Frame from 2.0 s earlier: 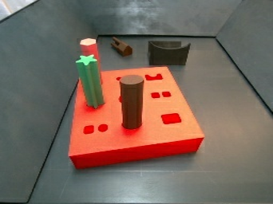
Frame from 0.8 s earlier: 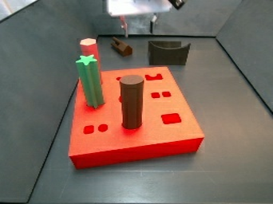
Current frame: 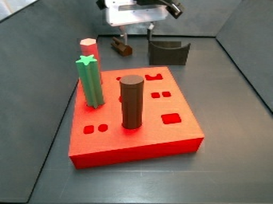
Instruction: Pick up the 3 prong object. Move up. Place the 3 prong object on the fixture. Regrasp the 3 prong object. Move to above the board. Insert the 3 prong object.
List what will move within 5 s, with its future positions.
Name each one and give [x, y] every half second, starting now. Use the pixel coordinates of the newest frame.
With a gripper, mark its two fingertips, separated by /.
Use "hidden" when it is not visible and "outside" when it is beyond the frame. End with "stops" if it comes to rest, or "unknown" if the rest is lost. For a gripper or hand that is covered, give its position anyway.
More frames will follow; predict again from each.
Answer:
brown three-prong object: [122, 47] [122, 47] [124, 47] [124, 47] [125, 48] [125, 35] [125, 28] hidden hidden hidden hidden
gripper: [148, 41]/[128, 45] [140, 49]/[121, 55] [135, 53]/[127, 55] [136, 53]/[128, 55] [136, 53]/[127, 55] [137, 42]/[128, 44] [138, 28]/[128, 31] [138, 11]/[128, 14] outside/[131, 1] outside outside

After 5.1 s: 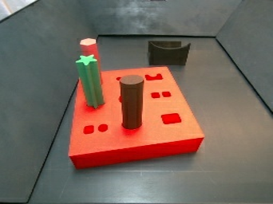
brown three-prong object: hidden [169, 1] [169, 3] [169, 6] [166, 33] [167, 37] [170, 43] stops
gripper: [165, 2]/[153, 2] [180, 6]/[166, 7] [181, 5]/[167, 6] [180, 9]/[167, 9] [177, 33]/[165, 32] [178, 39]/[166, 39] [185, 39]/[159, 38] [191, 20]/[162, 19] [195, 3]/[164, 1] [196, 1]/outside [195, 3]/outside

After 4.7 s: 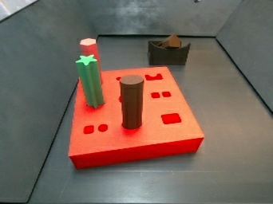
brown three-prong object: [170, 43] [170, 43] [170, 43] [170, 43] [170, 43] [170, 43] [170, 43] [170, 43] hidden hidden [169, 34]
gripper: [196, 2]/outside [194, 2]/outside [193, 1]/outside outside outside outside [186, 6]/[157, 4] [181, 26]/[155, 25] [179, 41]/[155, 41] [180, 46]/[155, 46] [173, 39]/[162, 39]

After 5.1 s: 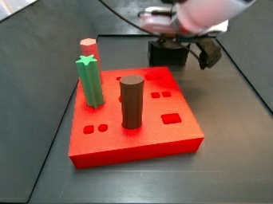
brown three-prong object: [169, 34] [168, 17] [167, 0] hidden hidden hidden hidden hidden [130, 10] [128, 28] [125, 49]
gripper: [173, 36]/[162, 36] [173, 18]/[161, 17] outside outside outside outside outside outside outside [142, 29]/[125, 24] [137, 50]/[124, 44]

